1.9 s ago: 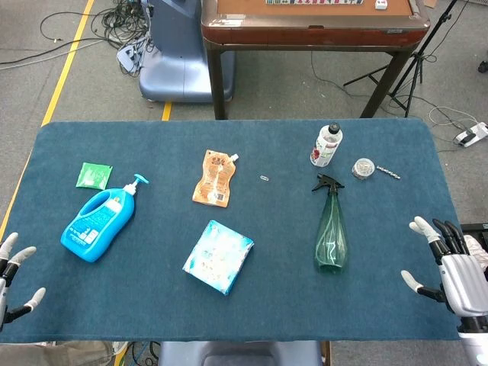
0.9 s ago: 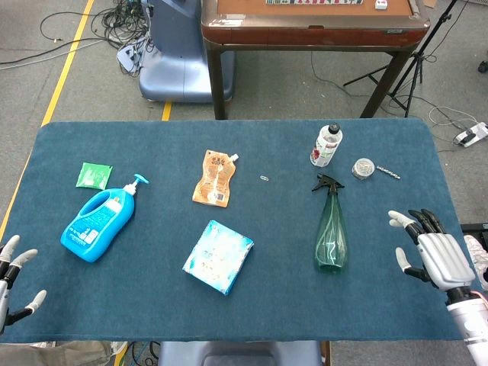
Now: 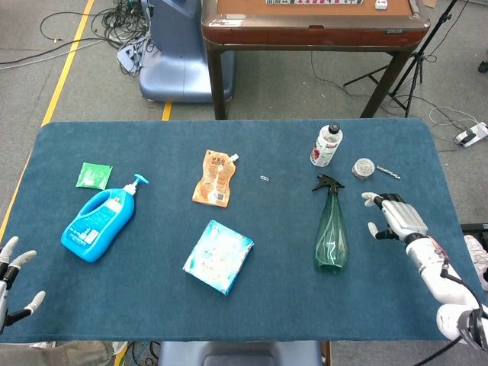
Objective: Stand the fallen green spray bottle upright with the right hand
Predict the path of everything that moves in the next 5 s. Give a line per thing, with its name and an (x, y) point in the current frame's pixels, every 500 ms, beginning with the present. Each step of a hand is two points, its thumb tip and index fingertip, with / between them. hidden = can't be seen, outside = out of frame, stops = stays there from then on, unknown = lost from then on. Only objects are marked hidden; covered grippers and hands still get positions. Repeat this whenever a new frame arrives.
green spray bottle: (331, 228) (331, 228) (326, 226) (311, 223) (299, 221) (300, 221) (308, 219) (314, 217) (315, 217) (313, 218) (296, 226)
left robot hand: (43, 294)/(35, 253) (40, 296)/(30, 255) (37, 298)/(28, 258) (34, 300)/(24, 260) (32, 301)/(22, 260) (34, 300)/(25, 260) (39, 299)/(29, 258) (41, 297)/(32, 257) (41, 298)/(33, 258) stops
right robot hand: (371, 224)/(365, 204) (360, 222)/(357, 205) (343, 217)/(340, 202) (316, 210)/(311, 195) (283, 218)/(273, 202) (282, 250)/(268, 236) (307, 248)/(296, 238) (310, 229)/(297, 215) (319, 202)/(312, 194) (315, 196)/(310, 191) (290, 206)/(284, 202)

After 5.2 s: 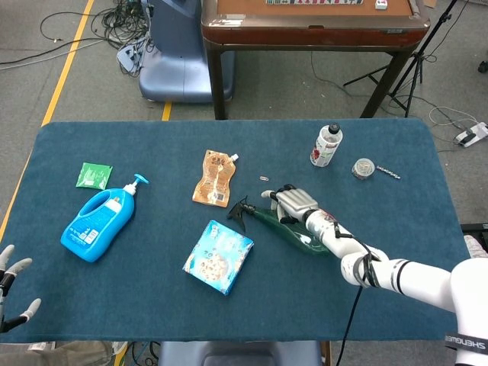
green spray bottle: (288, 230) (285, 230) (283, 232) (286, 224) (293, 210) (294, 205) (294, 205) (294, 205) (297, 204) (289, 203) (278, 204)
left robot hand: (39, 300)/(30, 261) (38, 302)/(29, 262) (37, 302)/(28, 263) (36, 303)/(27, 264) (34, 304)/(25, 265) (35, 304)/(26, 265) (29, 306)/(19, 269) (26, 306)/(15, 270) (24, 306)/(14, 270) (24, 306)/(14, 270) (28, 304)/(19, 268)
right robot hand: (279, 209)/(272, 206) (271, 230)/(263, 201) (285, 244)/(273, 209) (304, 240)/(293, 205) (316, 223)/(310, 187) (293, 225)/(285, 189) (275, 224)/(263, 195) (275, 219)/(265, 198) (276, 220)/(267, 199) (273, 217)/(262, 197) (271, 217)/(264, 193)

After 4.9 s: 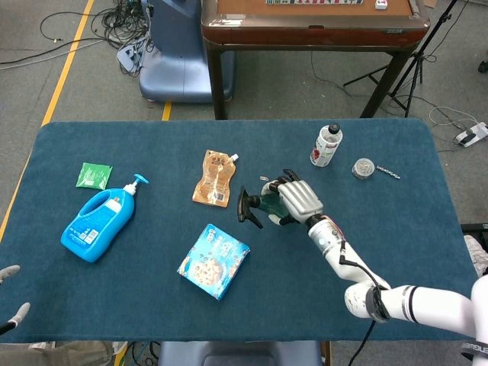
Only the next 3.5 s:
left robot hand: (28, 304)/(19, 268) (29, 305)/(20, 268) (30, 304)/(22, 268) (31, 303)/(23, 267) (32, 303)/(24, 267) (34, 300)/(25, 264) (39, 296)/(32, 259) (46, 292)/(40, 256)
right robot hand: (271, 217)/(263, 193) (275, 217)/(268, 190) (278, 215)/(272, 192) (279, 220)/(271, 188) (282, 223)/(280, 170) (294, 229)/(291, 174) (327, 232)/(326, 190) (355, 252)/(356, 212)

